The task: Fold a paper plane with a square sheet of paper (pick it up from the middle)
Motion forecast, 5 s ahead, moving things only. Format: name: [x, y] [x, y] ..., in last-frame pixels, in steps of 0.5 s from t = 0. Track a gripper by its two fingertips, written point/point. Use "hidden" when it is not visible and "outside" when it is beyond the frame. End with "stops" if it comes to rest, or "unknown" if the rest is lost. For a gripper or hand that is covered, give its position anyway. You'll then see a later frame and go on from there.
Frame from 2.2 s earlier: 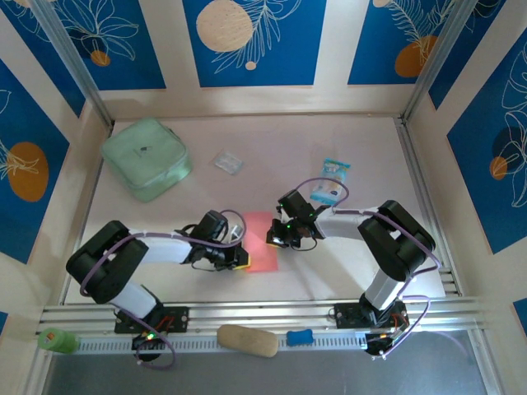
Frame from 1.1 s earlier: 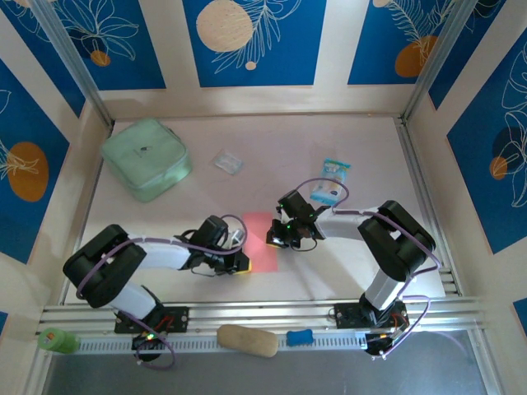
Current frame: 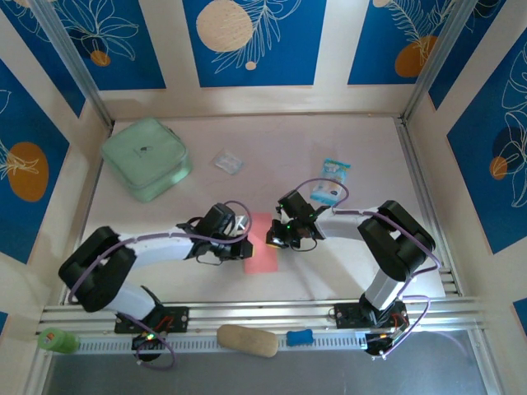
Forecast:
robot's left gripper: [252, 254]/[252, 254] [250, 264]/[250, 264] [254, 243]/[254, 243] [250, 248]/[250, 248] [252, 234]/[252, 234] [249, 236]/[249, 236] [252, 222]/[252, 222] [251, 222]/[251, 222] [252, 216]/[252, 216] [251, 218]/[251, 218] [251, 211]/[251, 211]
robot's right gripper: [270, 243]/[270, 243] [270, 243]/[270, 243] [270, 243]/[270, 243] [270, 243]/[270, 243] [271, 244]/[271, 244] [272, 244]/[272, 244] [272, 244]/[272, 244] [272, 244]/[272, 244] [273, 244]/[273, 244] [277, 244]/[281, 245] [286, 251]/[293, 254]

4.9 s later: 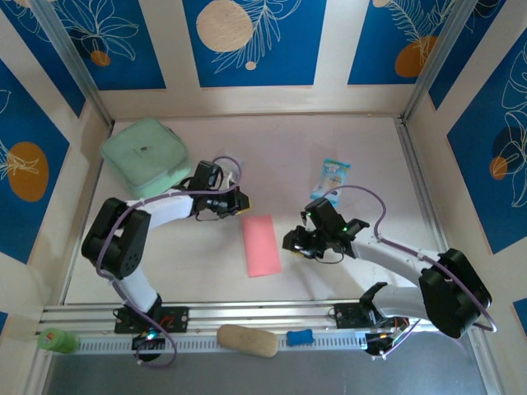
robot's left gripper: [250, 208]/[251, 207] [250, 225]/[250, 225] [250, 227]/[250, 227] [250, 227]/[250, 227] [250, 227]/[250, 227] [251, 226]/[251, 226] [251, 226]/[251, 226] [245, 221]/[256, 216] [241, 228]/[252, 229] [249, 250]/[263, 259] [269, 258]/[282, 281]
robot's right gripper: [285, 246]/[293, 250] [281, 259]/[289, 262] [276, 262]/[285, 266] [275, 267]/[284, 271] [271, 267]/[279, 270] [268, 259]/[276, 263] [268, 254]/[273, 257] [271, 251]/[272, 251] [272, 248]/[275, 251] stops

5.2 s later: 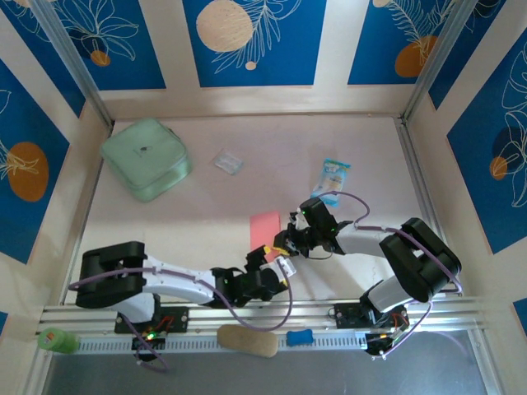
robot's left gripper: [269, 251]/[283, 275] [268, 251]/[279, 266] [271, 256]/[271, 256] [274, 249]/[274, 249] [281, 251]/[281, 251] [279, 251]/[279, 251] [277, 252]/[279, 254] [276, 254]/[276, 254] stops
robot's right gripper: [273, 246]/[275, 247] [273, 246]/[275, 247] [275, 244]/[279, 247] [296, 239]/[303, 245] [294, 249]/[297, 251] [285, 252]/[286, 253] [283, 251]/[284, 252] [283, 252]/[284, 252] stops

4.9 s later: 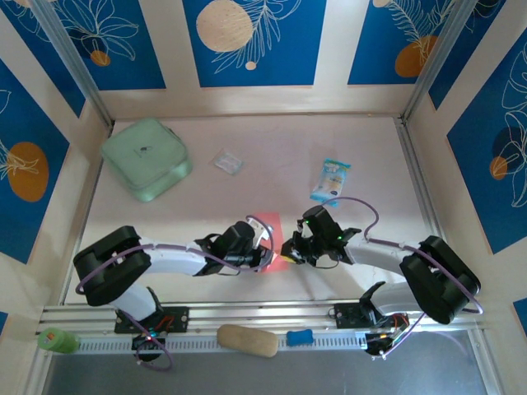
robot's left gripper: [272, 255]/[272, 255] [272, 254]/[272, 254] [266, 247]/[266, 247] [261, 249]/[261, 249] stops

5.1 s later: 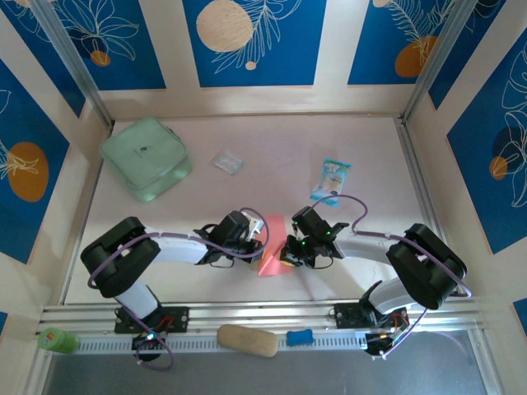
robot's right gripper: [283, 260]/[283, 260] [283, 260]/[283, 260] [283, 260]/[283, 260] [284, 260]/[284, 260] [284, 260]/[284, 260] [284, 260]/[284, 260] [285, 260]/[285, 260] [281, 247]/[282, 247] [270, 248]/[270, 248] [272, 253]/[272, 253] [275, 246]/[275, 246]

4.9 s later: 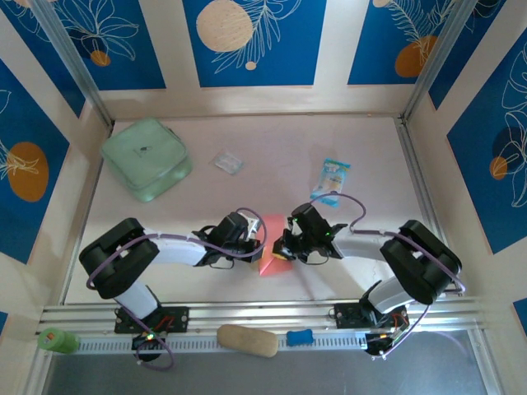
robot's left gripper: [262, 251]/[262, 251] [262, 251]/[262, 251] [262, 251]/[262, 251] [262, 251]/[262, 251] [262, 251]/[262, 251] [262, 251]/[262, 251] [262, 251]/[262, 251] [262, 251]/[262, 251] [257, 250]/[262, 251] [263, 253]/[264, 253] [271, 266]/[271, 266]
robot's right gripper: [274, 252]/[274, 252] [279, 248]/[279, 248] [282, 241]/[282, 241] [285, 240]/[285, 240] [286, 241]/[286, 241] [274, 245]/[274, 245] [277, 252]/[277, 252] stops

